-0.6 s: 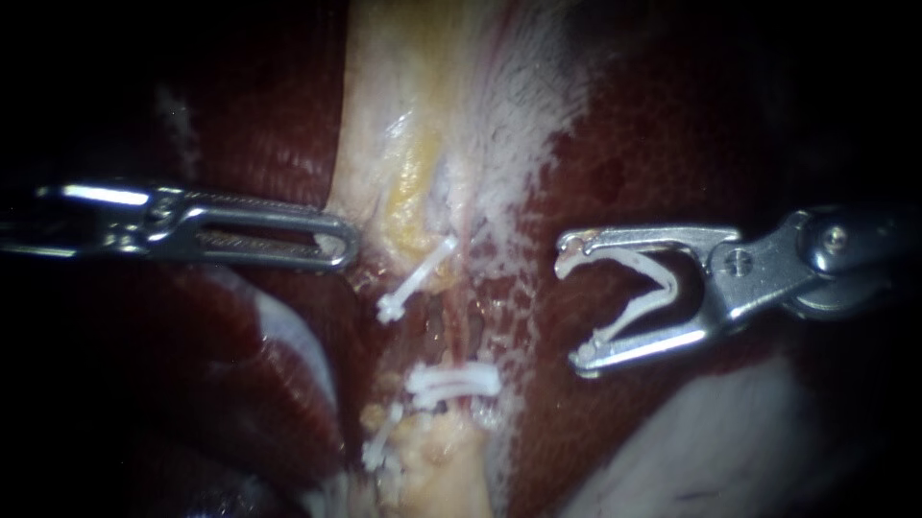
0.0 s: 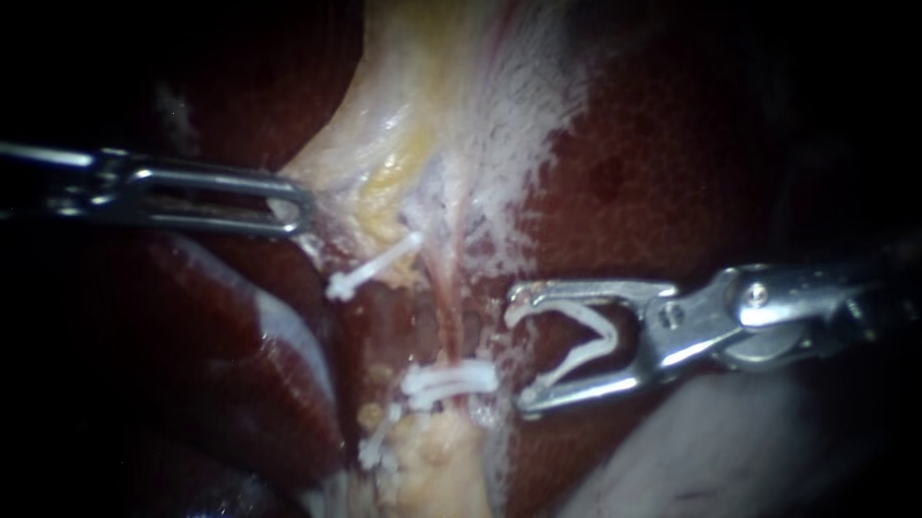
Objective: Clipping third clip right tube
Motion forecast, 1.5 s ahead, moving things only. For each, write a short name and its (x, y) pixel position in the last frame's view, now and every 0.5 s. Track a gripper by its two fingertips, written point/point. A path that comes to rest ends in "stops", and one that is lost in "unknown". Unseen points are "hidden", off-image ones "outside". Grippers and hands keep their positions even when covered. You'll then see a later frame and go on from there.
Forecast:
white V-shaped surgical clip: (568, 345) (502, 345) (458, 346) (429, 358)
pale gallbladder tissue: (401, 141) (377, 142) stops
closed white surgical clip: (373, 266) (330, 255) (333, 261) (334, 263)
left gripper: (313, 201)/(313, 214) (264, 184)/(265, 199) (266, 192)/(267, 206) (268, 194)/(268, 209)
right gripper: (509, 292)/(520, 413) (456, 299)/(454, 400) (424, 300)/(407, 398) (383, 314)/(377, 414)

